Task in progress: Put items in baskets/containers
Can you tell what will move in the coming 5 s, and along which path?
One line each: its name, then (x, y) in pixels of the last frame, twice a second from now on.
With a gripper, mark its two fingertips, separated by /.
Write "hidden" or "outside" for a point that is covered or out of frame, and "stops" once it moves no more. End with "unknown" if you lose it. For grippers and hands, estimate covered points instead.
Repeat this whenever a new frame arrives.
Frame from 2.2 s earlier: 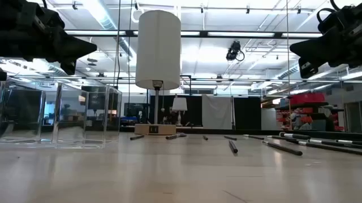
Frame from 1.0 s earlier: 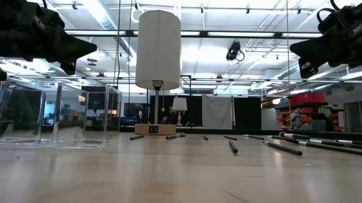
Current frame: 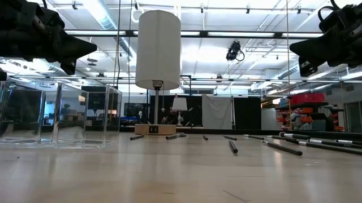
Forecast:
large fluffy makeup brush: (295, 135) (295, 135) (295, 135) (295, 135) (295, 135) (294, 135) (293, 135) (292, 135) (289, 133) (275, 117) (240, 73)
robot's left gripper: (97, 49)/(96, 48) (97, 49)/(96, 48) (97, 49)/(96, 48) (97, 49)/(96, 48) (97, 49)/(96, 48) (97, 49)/(96, 48) (97, 49)/(96, 48) (97, 49)/(96, 48) (97, 49)/(96, 48) (97, 49)/(96, 48) (99, 40)/(99, 39)
robot's right gripper: (290, 48)/(290, 48) (285, 24)/(284, 25) (272, 60)/(273, 60) (268, 82)/(270, 82) (283, 117)/(296, 115) (288, 136)/(301, 133) (290, 142)/(298, 140) (290, 143)/(292, 143) (288, 139)/(290, 139) (263, 114)/(264, 114) (226, 42)/(227, 43)

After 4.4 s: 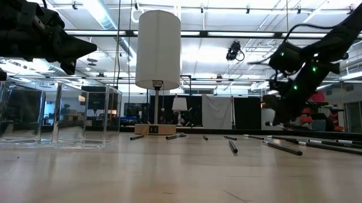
large fluffy makeup brush: (282, 125) (247, 82) (212, 38) (192, 9) (194, 5) (195, 8) (194, 10) (194, 11) (193, 11) (164, 10) (127, 11)
robot's left gripper: (97, 49)/(96, 48) (98, 41)/(98, 40) (117, 47)/(116, 43) (172, 41)/(168, 30) (196, 16)/(194, 3) (209, 9)/outside (202, 5)/outside (199, 2)/outside outside (194, 12)/(194, 9) (126, 4)/(125, 1)
robot's right gripper: (271, 122)/(273, 122) (229, 57)/(230, 58) (205, 16)/(205, 17) outside outside outside outside outside outside (198, 2)/(200, 13) (205, 3)/(206, 12)

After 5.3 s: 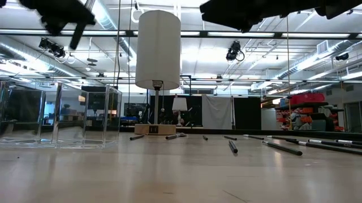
large fluffy makeup brush: (85, 15) (68, 63) (64, 85) (63, 94) (49, 109) (48, 106) (48, 106) (48, 106) (51, 108) (45, 107) (43, 106)
robot's left gripper: (94, 26)/(93, 22) (78, 71)/(78, 68) (73, 94)/(73, 92) (75, 100)/(75, 97) (76, 88)/(73, 83) (67, 71)/(63, 67) (62, 83)/(53, 81) (65, 94)/(57, 93) (58, 100)/(57, 100) (51, 102)/(47, 102) (54, 103)/(42, 102)

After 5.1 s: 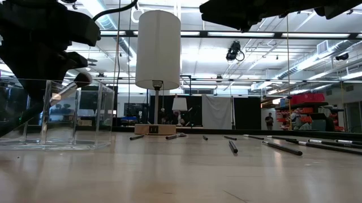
thin black makeup brush: (282, 138) (282, 138) (282, 138) (282, 138) (282, 138) (282, 138) (281, 138) (272, 130) (248, 94) (231, 45) (222, 21)
robot's left gripper: (54, 103)/(40, 101) (66, 77)/(45, 71) (123, 7)/outside (142, 52)/(145, 43) (140, 53)/(142, 44) (140, 53)/(142, 45) (140, 54)/(141, 45) (140, 54)/(141, 45) (150, 53)/(150, 44) (188, 34)/(187, 20) (204, 8)/outside
robot's right gripper: (201, 10)/(203, 17) (201, 10)/(203, 18) (222, 62)/(223, 66) (272, 110)/(279, 108) (272, 129)/(282, 129) (278, 142)/(282, 142) (278, 142)/(278, 141) (266, 128)/(266, 128) (237, 90)/(237, 90) (227, 23)/(227, 23) (214, 18)/(214, 19)

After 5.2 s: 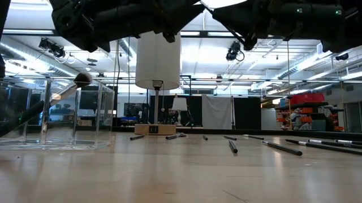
thin black makeup brush: (221, 20) (222, 19) (223, 19) (223, 19) (182, 22) (105, 19) (28, 32) (16, 68) (14, 75) stops
robot's left gripper: (204, 6)/outside (210, 1)/outside outside outside outside outside (42, 23)/(42, 22) (39, 57)/(38, 56) (32, 67)/(31, 66) (31, 67)/(30, 66) (33, 72)/(32, 71)
robot's right gripper: (214, 14)/(214, 15) (215, 11)/(215, 11) (215, 11)/(215, 11) (215, 11)/(215, 12) (225, 10)/(224, 18) (231, 16)/(229, 25) (228, 21)/(226, 29) (228, 19)/(226, 27) stops

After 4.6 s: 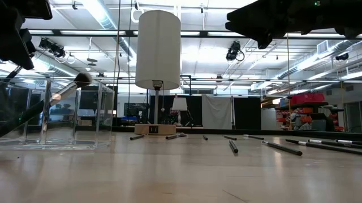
thin black makeup brush: (12, 76) (14, 78) (14, 79) (17, 84) (20, 91) stops
tapered black makeup brush: (324, 147) (324, 147) (324, 147) (324, 147) (324, 147) (324, 147) (324, 147) (324, 147) (324, 147) (321, 146) (312, 145)
robot's left gripper: (31, 67)/(30, 66) (34, 71)/(33, 70) (34, 71)/(33, 70) (37, 72)/(34, 68) (35, 52)/(27, 44) (91, 36)/(91, 34) (127, 73)/(129, 71) (136, 67)/(138, 64) (135, 68)/(137, 65) (134, 69)/(136, 66) (133, 71)/(135, 68)
robot's right gripper: (228, 18)/(226, 26) (228, 18)/(226, 26) (228, 18)/(226, 26) (228, 18)/(226, 26) (228, 18)/(226, 26) (227, 29)/(226, 37) (237, 71)/(238, 77) (297, 114)/(299, 120) (303, 130)/(308, 134) (297, 148)/(300, 147) (293, 150)/(293, 150)

